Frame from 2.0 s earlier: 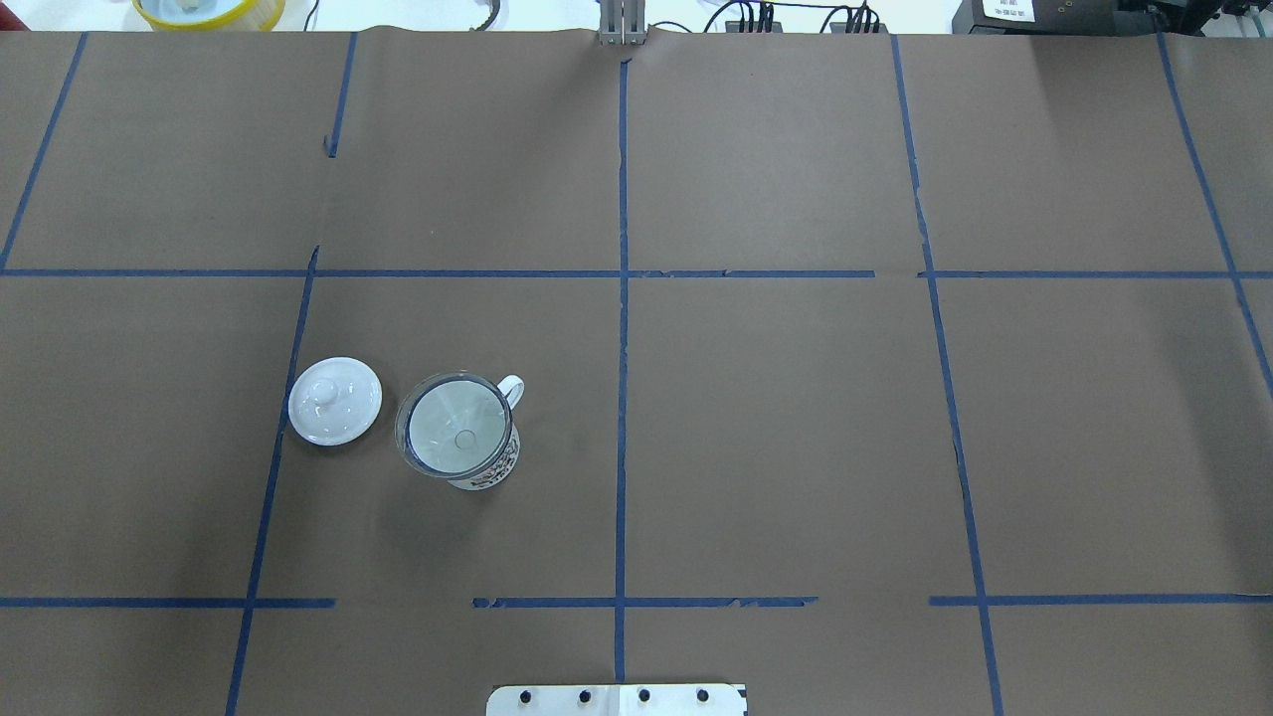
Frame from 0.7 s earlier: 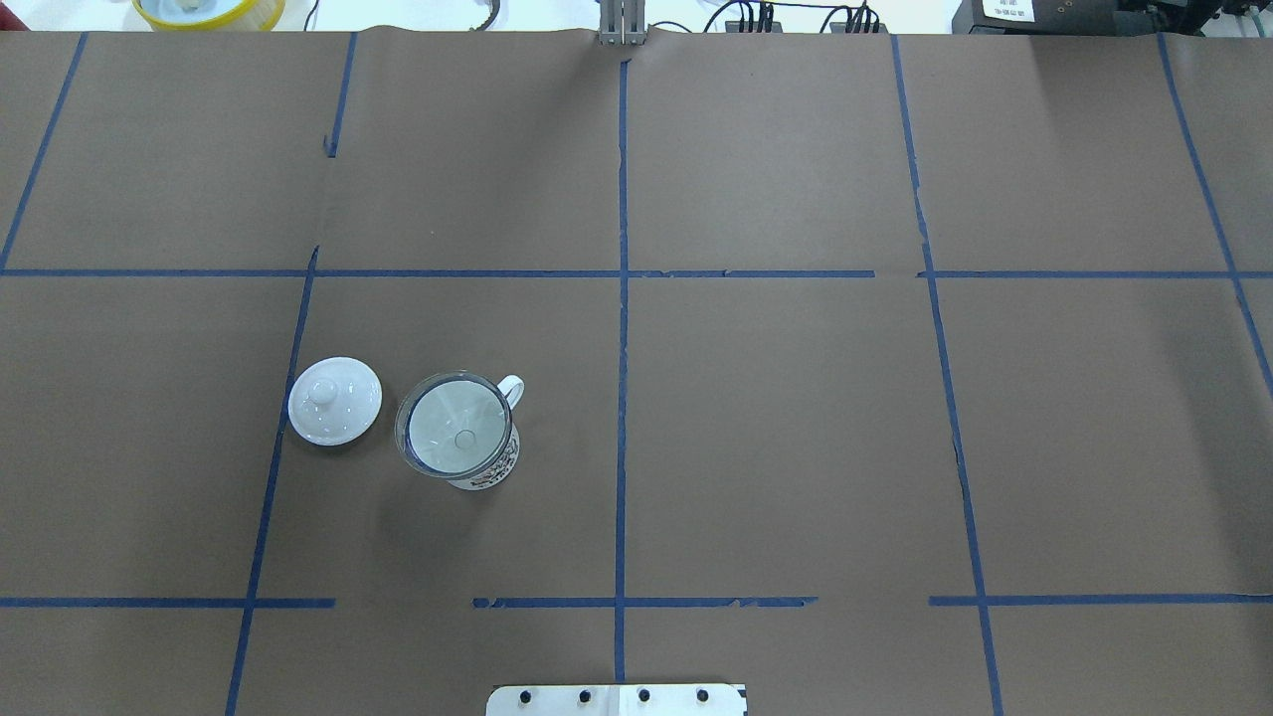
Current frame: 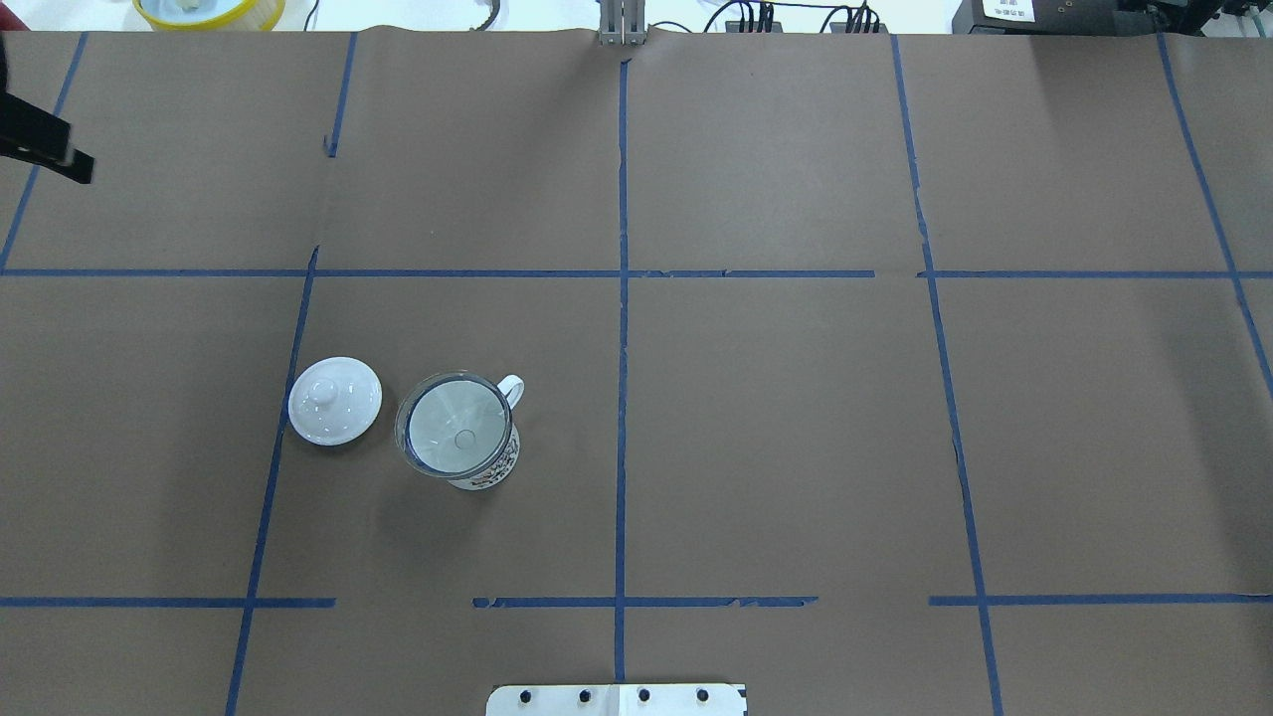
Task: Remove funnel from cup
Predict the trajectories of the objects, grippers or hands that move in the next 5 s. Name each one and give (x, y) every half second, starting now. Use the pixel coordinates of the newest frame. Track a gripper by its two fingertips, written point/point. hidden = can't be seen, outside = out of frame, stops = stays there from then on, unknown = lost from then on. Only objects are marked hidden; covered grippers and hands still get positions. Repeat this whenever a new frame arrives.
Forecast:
clear glass funnel: (454, 424) (454, 424) (454, 424) (454, 424) (436, 412) (417, 400) (399, 379) (392, 272) (387, 177) (396, 176) (406, 175)
robot's left gripper: (36, 181)/(135, 186) (253, 282)/(349, 291) (371, 366)/(464, 376) (446, 414)/(530, 422) (475, 419)/(525, 424) (501, 423)/(504, 423) (450, 369)/(454, 369) (423, 256)/(427, 255) (437, 126)/(440, 125) (416, 68)/(418, 66) (417, 107)/(418, 104)

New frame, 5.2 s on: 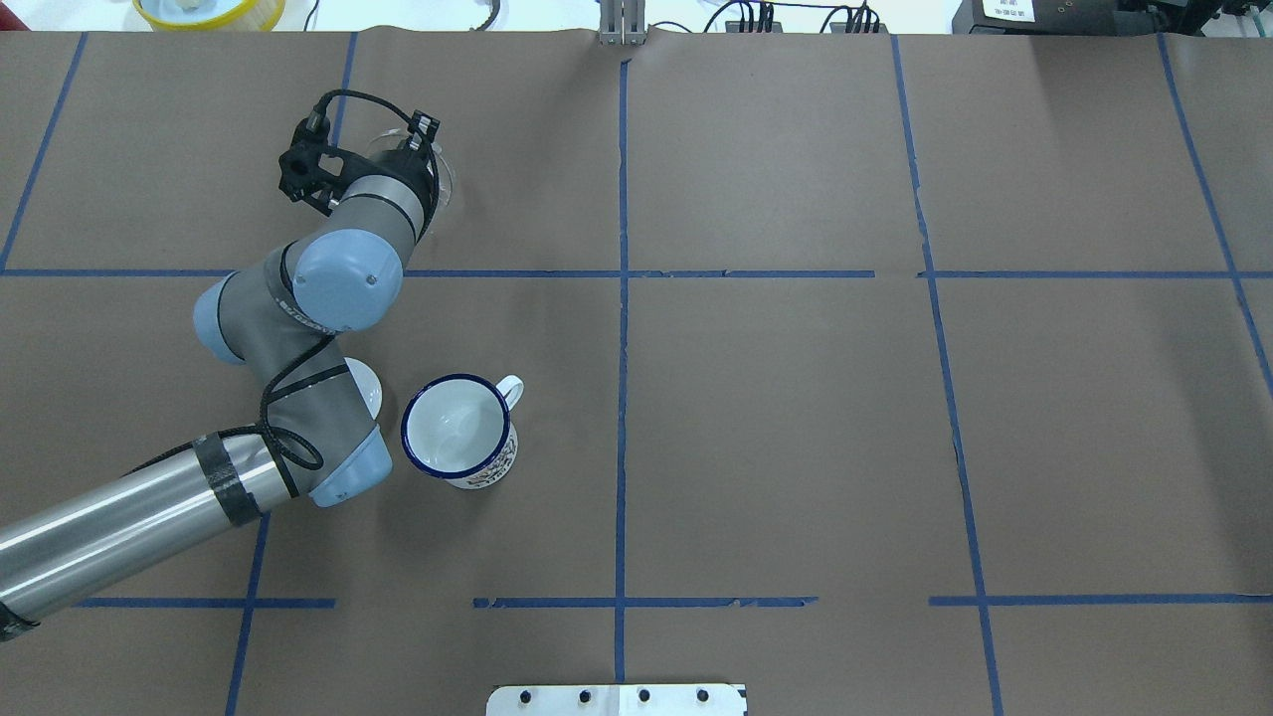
clear glass funnel: (410, 175) (414, 194) stops
robot's left gripper: (423, 134)/(424, 131) (421, 155)/(422, 153) (411, 174)/(432, 140) (406, 187)/(452, 140) (352, 241)/(421, 213) (308, 283)/(384, 271) (261, 322)/(336, 312) (280, 380)/(354, 374) (290, 395)/(354, 390) (303, 391)/(350, 388) (305, 392)/(351, 390)

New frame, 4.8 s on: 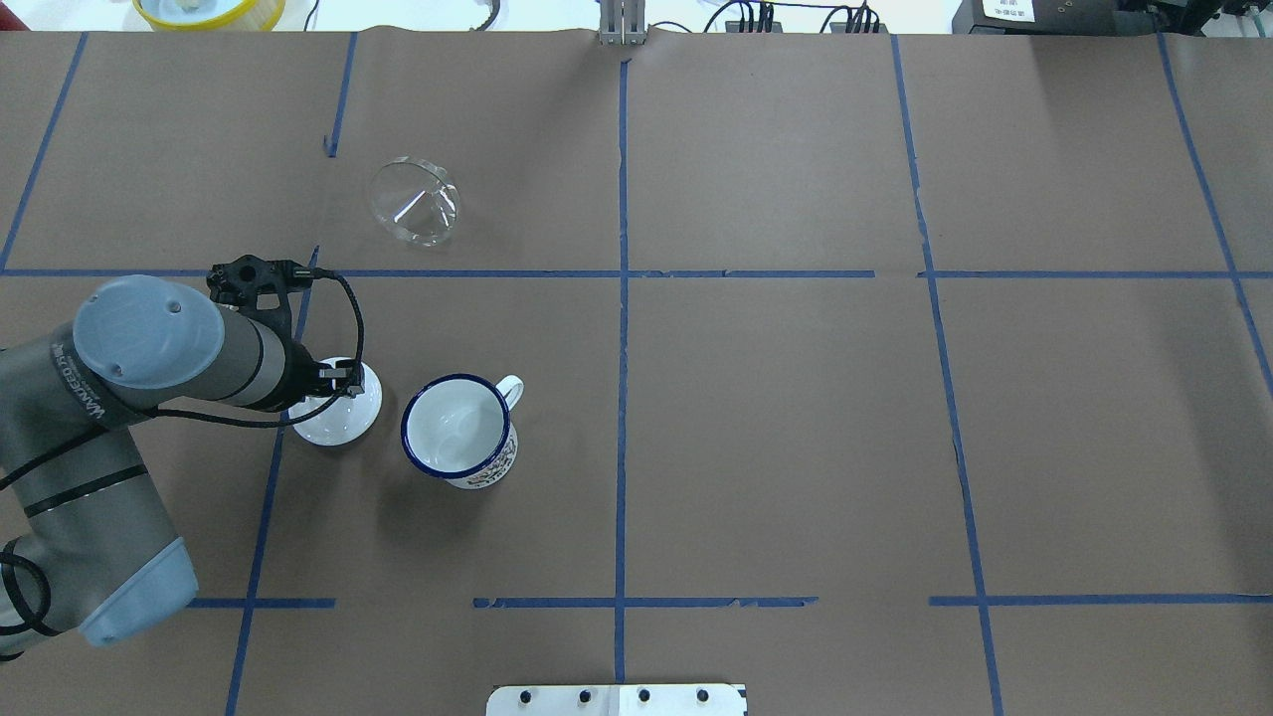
white lid with knob: (334, 400) (334, 400) (334, 400) (334, 400) (333, 394) (347, 388) (377, 383) (404, 383) (422, 397) (439, 411) (450, 420)
robot's left gripper: (305, 392)/(351, 389) (307, 393)/(352, 390) (306, 390)/(350, 388) (306, 388)/(347, 386) (312, 386)/(341, 385) (288, 348)/(318, 346) (299, 318)/(334, 313) (388, 377)/(422, 367) (415, 393)/(448, 382) (420, 400)/(452, 390) (423, 406)/(455, 396)

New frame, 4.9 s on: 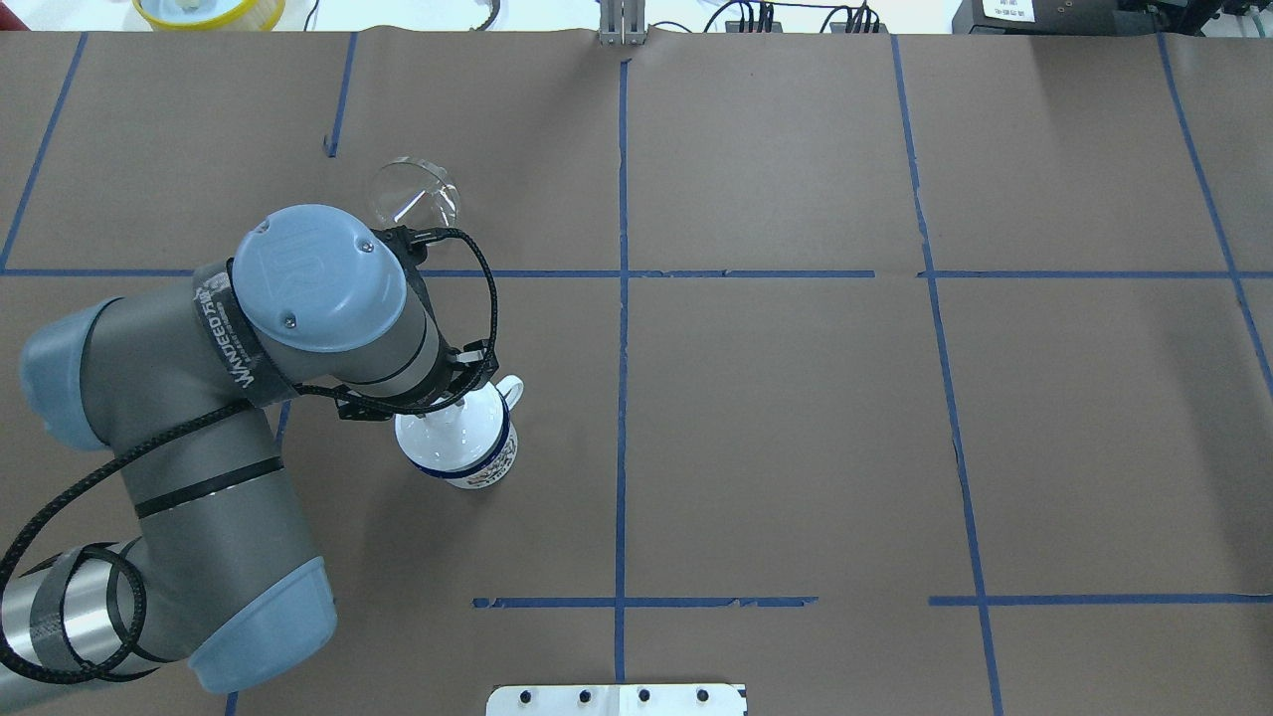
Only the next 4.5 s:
robot's left gripper: (423, 406)/(455, 396) (425, 407)/(458, 397) (412, 408)/(472, 390) (393, 401)/(480, 376) (317, 276)/(412, 268) (127, 123)/(222, 137) outside outside outside outside

